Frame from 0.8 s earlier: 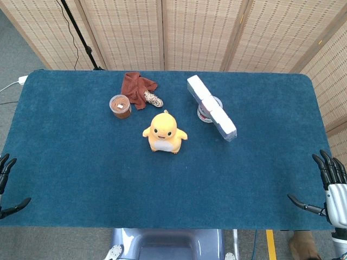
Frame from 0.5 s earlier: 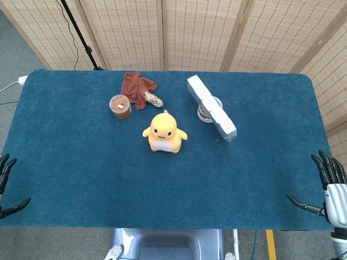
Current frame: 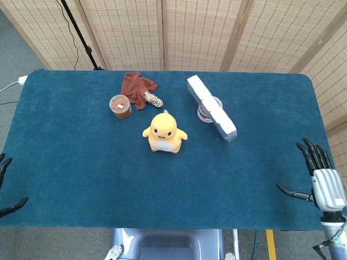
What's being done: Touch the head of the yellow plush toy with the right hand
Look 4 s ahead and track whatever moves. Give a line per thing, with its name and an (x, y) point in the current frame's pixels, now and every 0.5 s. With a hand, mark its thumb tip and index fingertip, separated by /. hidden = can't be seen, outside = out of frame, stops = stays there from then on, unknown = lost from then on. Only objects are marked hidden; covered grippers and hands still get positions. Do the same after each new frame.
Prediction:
left robot hand: (28, 198)/(12, 158) (28, 196)/(12, 156) (27, 194)/(11, 154) (25, 193)/(9, 153) (24, 191)/(6, 151) (23, 190)/(3, 151) (21, 190)/(2, 151) (21, 190)/(1, 151) (23, 192)/(4, 152)
right robot hand: (277, 184)/(297, 144) (229, 164)/(241, 122) (188, 146)/(193, 104) (157, 137)/(165, 100) (142, 135)/(152, 102) (141, 132)/(150, 100) (143, 135)/(153, 104) (142, 131)/(152, 98) (161, 128)/(172, 89)

